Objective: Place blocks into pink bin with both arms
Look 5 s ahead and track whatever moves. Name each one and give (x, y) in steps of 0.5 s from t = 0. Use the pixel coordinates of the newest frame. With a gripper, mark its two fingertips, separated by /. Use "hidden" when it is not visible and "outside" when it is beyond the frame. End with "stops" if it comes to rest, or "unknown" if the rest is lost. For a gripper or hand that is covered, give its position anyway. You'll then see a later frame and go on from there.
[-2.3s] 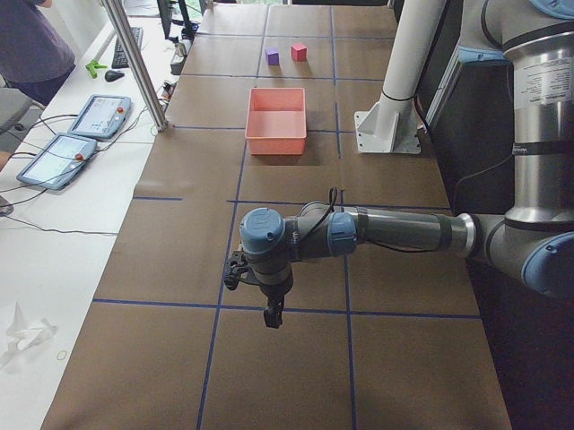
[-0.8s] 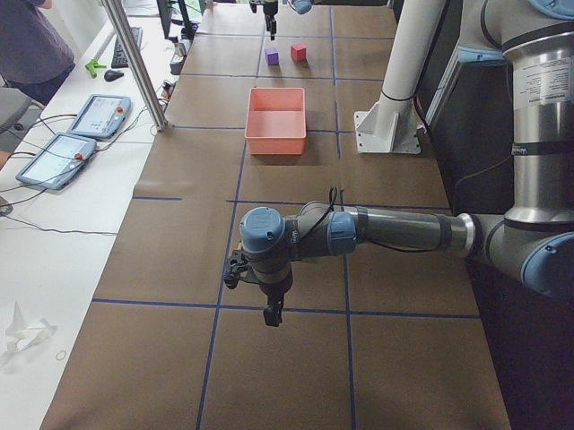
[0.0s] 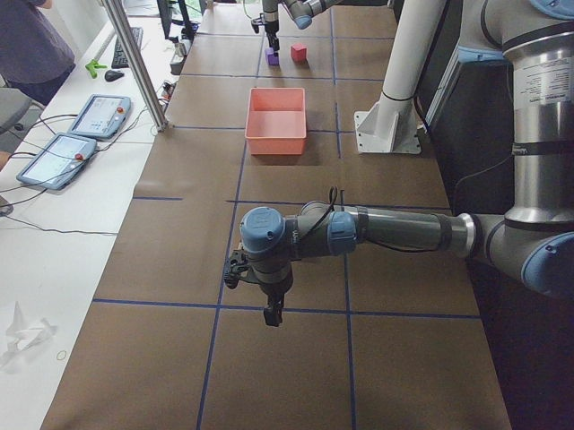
purple block: (272, 56) (271, 57) (270, 64) (268, 72) (268, 80) (283, 110) (287, 124) (287, 131) (286, 137) stops
orange block: hidden hidden hidden hidden hidden (254, 247) (254, 247) (254, 247) (254, 247) (251, 238) (250, 213)
robot's left gripper: (279, 320)/(286, 287) (279, 321)/(286, 288) (279, 320)/(286, 287) (275, 316)/(284, 284) (249, 296)/(264, 268) (238, 281)/(255, 255) (238, 262)/(252, 238) (240, 251)/(251, 229) (243, 252)/(253, 231) (244, 246)/(251, 233) (233, 217)/(237, 205)
robot's right gripper: (278, 58)/(273, 50) (277, 62)/(273, 56) (272, 60)/(269, 55) (263, 70)/(264, 64) (272, 87)/(276, 81) (288, 104)/(292, 95) (285, 99)/(289, 87) (281, 85)/(283, 74) (282, 83)/(284, 73) (282, 82)/(283, 71) (281, 73)/(281, 63)

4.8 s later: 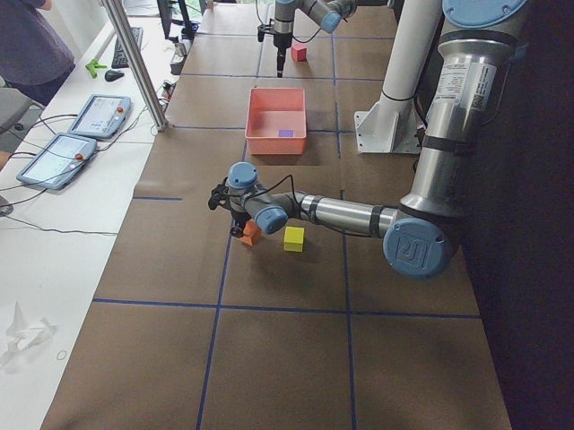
red block: (299, 52) (299, 52) (299, 52) (299, 52) (299, 52) (298, 52) (297, 53) (296, 53) (294, 58) (290, 69) (286, 81)
orange block: (250, 233) (250, 185) (250, 137) (258, 119) (271, 115) (278, 113) stops
robot's left gripper: (239, 233)/(244, 221) (227, 186)/(230, 175) (244, 131)/(243, 121) (265, 116)/(263, 106) (268, 118)/(266, 102) (269, 118)/(266, 102) (269, 119)/(266, 103) (269, 121)/(267, 105) (270, 136)/(274, 120) (264, 162)/(274, 147) (264, 198)/(275, 180)
robot's right gripper: (281, 78)/(282, 68) (282, 65)/(281, 55) (288, 49)/(283, 39) (295, 40)/(288, 31) (299, 44)/(292, 35) (301, 51)/(293, 43) (305, 58)/(298, 51) (304, 59)/(299, 54) (295, 63)/(291, 58) (286, 68)/(286, 62) (288, 83)/(290, 77)

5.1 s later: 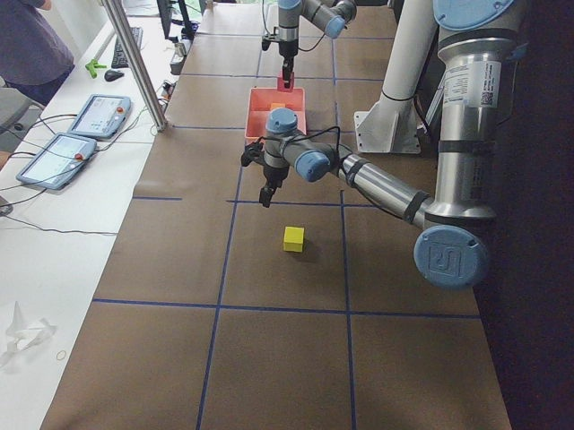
red block: (285, 83) (288, 113) (289, 123) stops
yellow block: (293, 239) (293, 239) (293, 239) (293, 239) (293, 238) (284, 191) (276, 144) (272, 111) (271, 118) (272, 130) (272, 130)
robot's left gripper: (267, 207)/(278, 189) (276, 235)/(282, 213) (282, 248)/(285, 225) (293, 250)/(297, 228) (295, 247)/(297, 234) (288, 221)/(291, 208) (277, 156)/(279, 145) (275, 116)/(276, 107) (271, 110)/(272, 98) (261, 125)/(266, 109) (245, 168)/(256, 151)
robot's right gripper: (288, 90)/(290, 84) (289, 107)/(292, 96) (290, 108)/(293, 96) (290, 108)/(293, 96) (291, 102)/(293, 91) (283, 88)/(284, 77) (284, 67)/(281, 57) (283, 43)/(278, 34) (285, 30)/(279, 22) (289, 20)/(282, 12) (296, 6)/outside

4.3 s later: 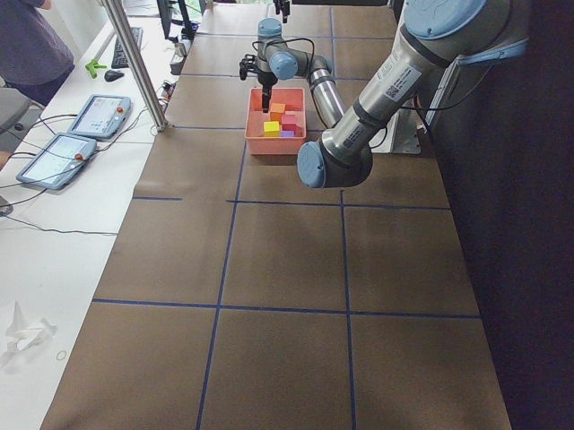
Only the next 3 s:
robot's left gripper: (265, 115)/(268, 99) (253, 147)/(262, 130) (236, 208)/(250, 188) (254, 277)/(265, 249) (272, 300)/(280, 269) (274, 308)/(282, 276) (275, 309)/(282, 277)
robot's right gripper: (287, 25)/(280, 17) (294, 12)/(287, 5) (301, 1)/outside (304, 0)/outside stops

